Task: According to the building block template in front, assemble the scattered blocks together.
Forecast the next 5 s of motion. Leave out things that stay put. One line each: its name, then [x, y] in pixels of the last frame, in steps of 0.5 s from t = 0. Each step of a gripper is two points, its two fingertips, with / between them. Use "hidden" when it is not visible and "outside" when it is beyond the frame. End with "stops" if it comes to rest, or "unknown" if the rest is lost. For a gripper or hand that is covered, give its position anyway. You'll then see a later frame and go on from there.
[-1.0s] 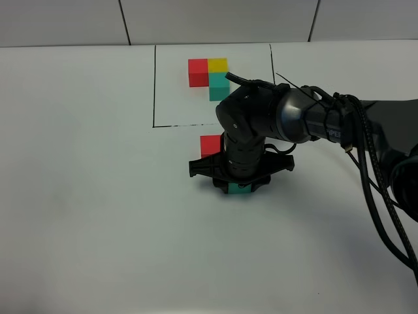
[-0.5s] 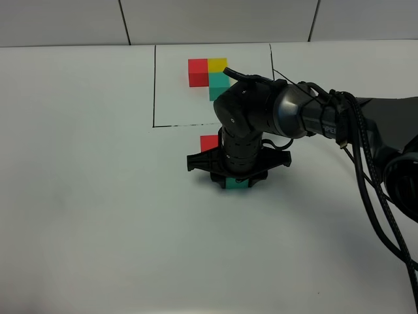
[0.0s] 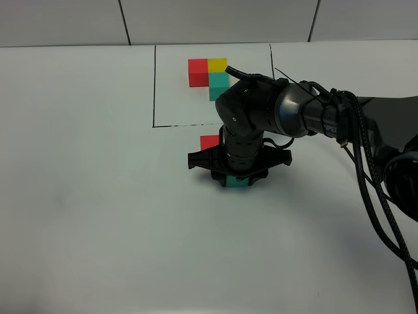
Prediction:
black robot gripper: [223, 184]/[251, 184] [223, 182]/[250, 181] [223, 181]/[250, 181] [223, 181]/[250, 181] [220, 181]/[254, 179] [212, 182]/[266, 172] [218, 159]/[279, 148] [308, 129]/[368, 121] [381, 111]/[417, 110] outside outside

